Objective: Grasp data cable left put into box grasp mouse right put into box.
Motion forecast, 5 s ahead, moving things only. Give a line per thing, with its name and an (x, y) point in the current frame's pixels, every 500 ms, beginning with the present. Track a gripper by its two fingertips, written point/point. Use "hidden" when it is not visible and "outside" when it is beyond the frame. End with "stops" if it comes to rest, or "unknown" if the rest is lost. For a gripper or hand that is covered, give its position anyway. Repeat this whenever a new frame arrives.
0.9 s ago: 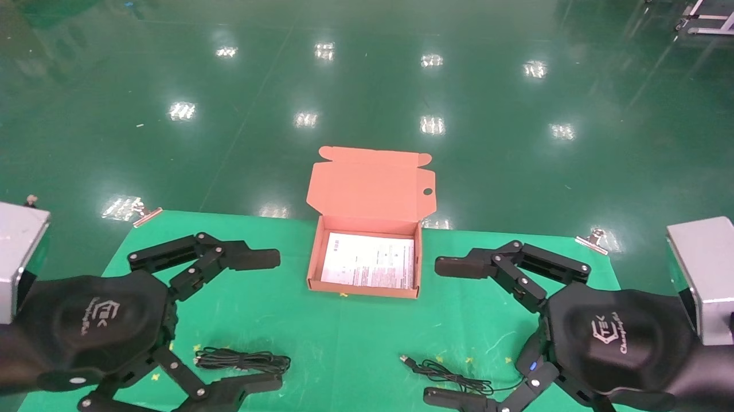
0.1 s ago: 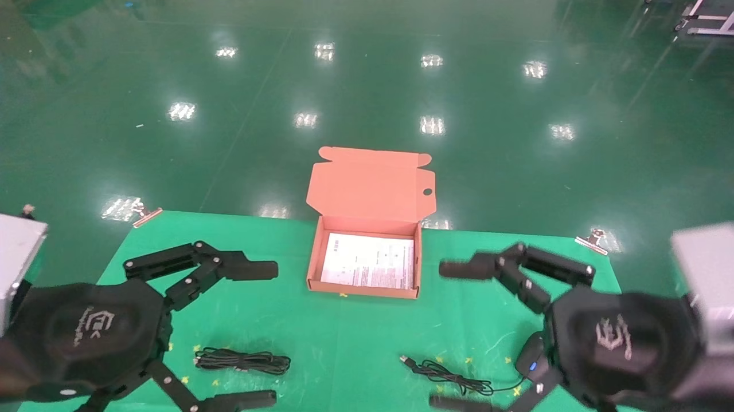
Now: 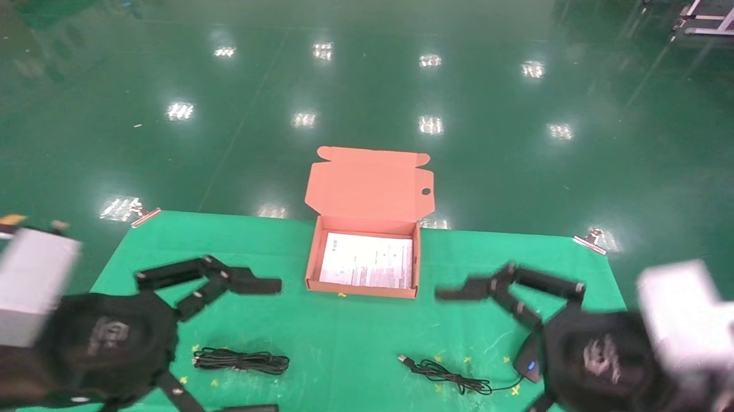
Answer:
black coiled data cable: (242, 360) (242, 360) (242, 360) (242, 360) (242, 360) (242, 360) (242, 360) (243, 360) (244, 358) (244, 344) (245, 277)
black wired mouse: (536, 358) (536, 358) (536, 358) (536, 358) (536, 358) hidden hidden hidden hidden hidden (508, 302)
robot's left gripper: (277, 396)/(281, 300) outside/(287, 342) (238, 406)/(255, 347) (228, 403)/(239, 352) (236, 397)/(240, 350) (232, 388)/(235, 344) (230, 387)/(234, 345) (233, 381)/(235, 351) (236, 372)/(236, 360) (236, 365)/(236, 359) (240, 289)/(241, 283)
robot's right gripper: outside/(447, 317) outside/(465, 363) outside/(490, 363) outside/(481, 366) (481, 411)/(460, 363) (477, 404)/(458, 358) (478, 403)/(460, 360) (473, 397)/(461, 367) (468, 387)/(463, 376) (466, 375)/(465, 372) (472, 258)/(472, 256)

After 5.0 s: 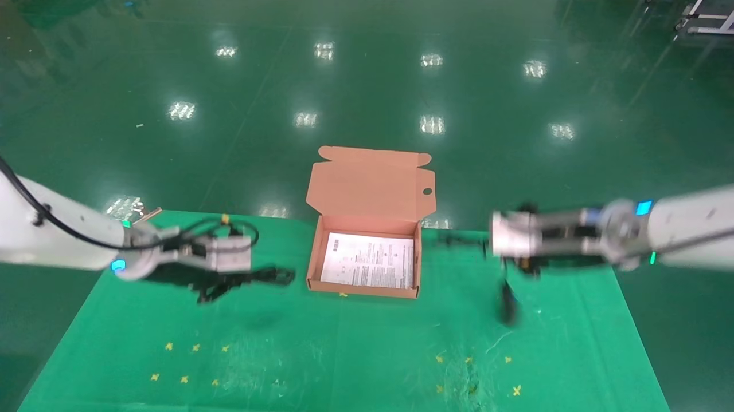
black coiled data cable: (245, 277) (279, 161) (259, 164) (212, 178) (194, 183) (216, 189) (267, 205) (318, 221) (359, 230) (366, 244) (365, 254)
black wired mouse: (508, 302) (412, 162) (362, 174) (365, 227) (361, 258) (357, 269) (360, 272) stops
robot's left gripper: (240, 289)/(241, 283) (262, 187)/(262, 181) (245, 173)/(244, 167) (192, 193)/(192, 187) (184, 196)/(183, 190) (184, 196)/(183, 190) (203, 204)/(203, 198) (296, 225)/(296, 220) (348, 236)/(349, 230) (353, 237)/(354, 229) (348, 191)/(347, 171)
robot's right gripper: (472, 258)/(472, 256) (402, 128)/(402, 125) (359, 115)/(359, 112) (355, 173)/(355, 170) (344, 211)/(344, 209) (366, 233)/(367, 231) (369, 235)/(370, 232) (429, 213)/(435, 198) (482, 204)/(497, 170) (486, 206)/(504, 163) (505, 173)/(524, 123)

